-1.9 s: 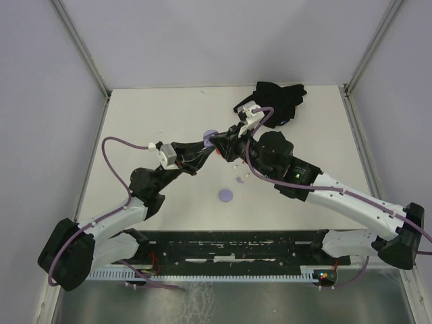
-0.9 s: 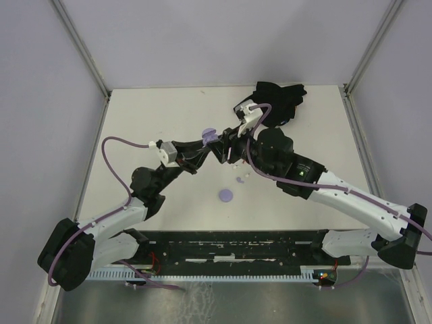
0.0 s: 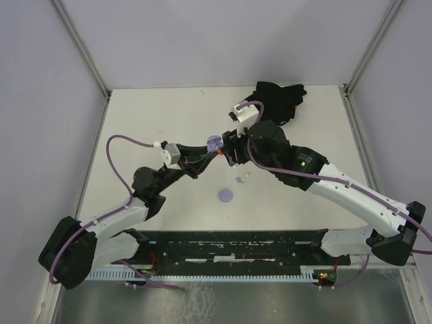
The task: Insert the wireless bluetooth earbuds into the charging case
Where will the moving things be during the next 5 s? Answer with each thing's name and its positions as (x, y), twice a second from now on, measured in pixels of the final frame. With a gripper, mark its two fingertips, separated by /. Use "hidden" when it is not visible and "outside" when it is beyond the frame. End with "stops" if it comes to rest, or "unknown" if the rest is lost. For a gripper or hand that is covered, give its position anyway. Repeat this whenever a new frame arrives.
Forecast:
purple charging case: (215, 143) (215, 145) (215, 146) (215, 148) (215, 149) (216, 150) (214, 150) (213, 149) (211, 150) (207, 147) (196, 147)
robot's left gripper: (214, 146)/(217, 151) (216, 149)/(218, 153) (216, 150)/(218, 154) (216, 151)/(219, 155) (216, 151)/(218, 155) (215, 153)/(218, 157) (214, 152)/(217, 156) (214, 152)/(216, 156) (212, 153)/(214, 157) (208, 149)/(211, 153) (194, 151)/(198, 153)
robot's right gripper: (221, 148)/(235, 140) (215, 147)/(228, 138) (214, 147)/(225, 140) (211, 150)/(215, 147) (213, 148)/(214, 147) (220, 141)/(221, 140) (218, 145)/(219, 145) (215, 147)/(217, 146) (213, 150)/(221, 147) (216, 146)/(228, 143) (232, 159)/(244, 155)

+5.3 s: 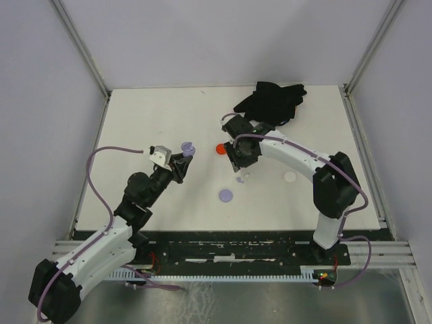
purple charging case: (188, 148) (185, 152) (187, 153) (189, 152) (193, 151) (198, 148) (200, 144) stops
robot's left gripper: (187, 153)/(191, 155) (183, 156)/(187, 158) (185, 156)/(189, 159) (187, 156)/(191, 158) (192, 155)/(196, 158) (198, 148)/(201, 152) (201, 146)/(204, 150) stops
robot's right gripper: (235, 170)/(244, 166) (234, 179)/(240, 176) (236, 182)/(241, 179) (239, 180)/(241, 179) (234, 152)/(236, 152) (221, 139)/(223, 139) (205, 141)/(207, 140) (198, 142)/(200, 141) (200, 141)/(202, 140) (202, 142)/(204, 141) (202, 146)/(206, 145)

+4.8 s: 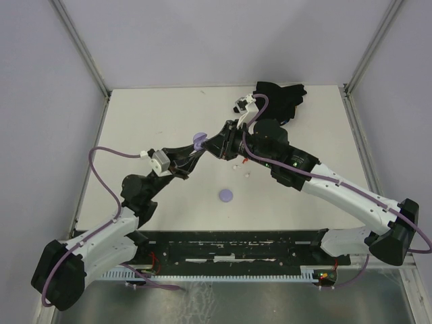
purple charging case: (200, 141) (205, 144) (207, 147) (207, 150) (208, 153) (209, 156) (208, 155) (206, 149) (206, 148) stops
robot's left gripper: (200, 143)/(204, 147) (205, 147)/(208, 151) (207, 149)/(210, 153) (209, 152)/(212, 156) (210, 154)/(212, 158) (209, 154)/(212, 158) (208, 155)/(211, 159) (204, 151)/(207, 155) stops
robot's right gripper: (202, 144)/(205, 143) (201, 147)/(206, 146) (204, 148)/(211, 145) (204, 143)/(212, 138) (205, 153)/(213, 149) (204, 150)/(211, 147) (206, 149)/(209, 148) (208, 147)/(210, 147) (207, 148)/(210, 148) (206, 149)/(214, 149) (203, 151)/(211, 150)

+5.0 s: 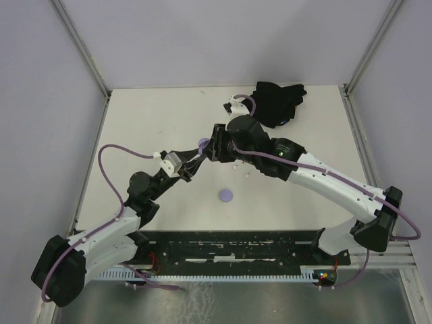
purple charging case: (205, 146) hidden (214, 159) (217, 168) hidden (214, 162) (208, 175) (209, 182) stops
robot's left gripper: (204, 149)/(207, 153) (207, 151)/(210, 155) (212, 158)/(214, 163) (217, 166)/(219, 171) (217, 165)/(218, 169) (213, 163)/(216, 166) (205, 182)/(208, 182) (204, 185)/(212, 183) (179, 181)/(199, 179) (165, 171)/(186, 170) (169, 170)/(190, 170)
robot's right gripper: (203, 151)/(211, 150) (193, 153)/(201, 151) (195, 151)/(210, 140) (205, 162)/(218, 148) (205, 172)/(215, 158) (214, 170)/(227, 155) (237, 168)/(257, 160) (249, 169)/(270, 163) (265, 170)/(286, 167) (279, 171)/(299, 173) (281, 178)/(294, 180)

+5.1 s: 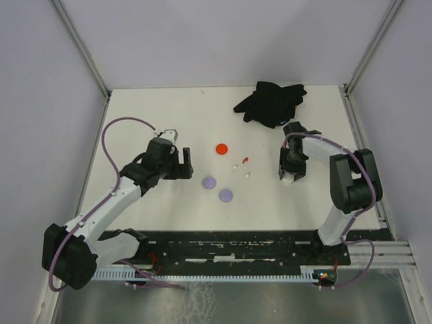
white charging case: (289, 178) (277, 174) hidden hidden hidden hidden (211, 161) (213, 164) (216, 170) stops
robot's left gripper: (171, 170)/(191, 170) (190, 165)/(207, 166) (206, 162)/(218, 163) (219, 164)/(227, 165) (225, 168)/(230, 168) (221, 164)/(224, 166) (211, 160)/(214, 164) (212, 163)/(214, 168) (217, 168)/(218, 173) stops
robot's right gripper: (282, 178)/(293, 180) (270, 174)/(282, 174) (244, 168)/(254, 160) (226, 172)/(233, 161) (222, 174)/(229, 162) (218, 170)/(231, 153) (220, 152)/(242, 141) (224, 179)/(239, 161) (223, 182)/(228, 161) (222, 174)/(223, 163) (220, 167)/(220, 166)

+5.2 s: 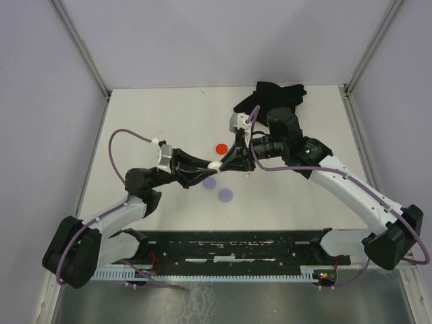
robot's left gripper: (216, 164)/(217, 169) (218, 162)/(219, 172) (219, 167)/(220, 177) (220, 169)/(221, 179) (220, 169)/(221, 175) (220, 168)/(221, 175) (220, 169)/(220, 173) (219, 167)/(220, 171) (218, 169)/(219, 174) (218, 170)/(219, 174) (212, 161)/(213, 165)
robot's right gripper: (220, 166)/(220, 165) (221, 162)/(221, 160) (219, 166)/(219, 164) (220, 163)/(220, 161) (219, 165)/(219, 162) (218, 166)/(218, 164) (217, 168)/(218, 162) (217, 170)/(219, 156) (217, 168)/(221, 153) (220, 158)/(226, 143) (226, 156)/(236, 143)

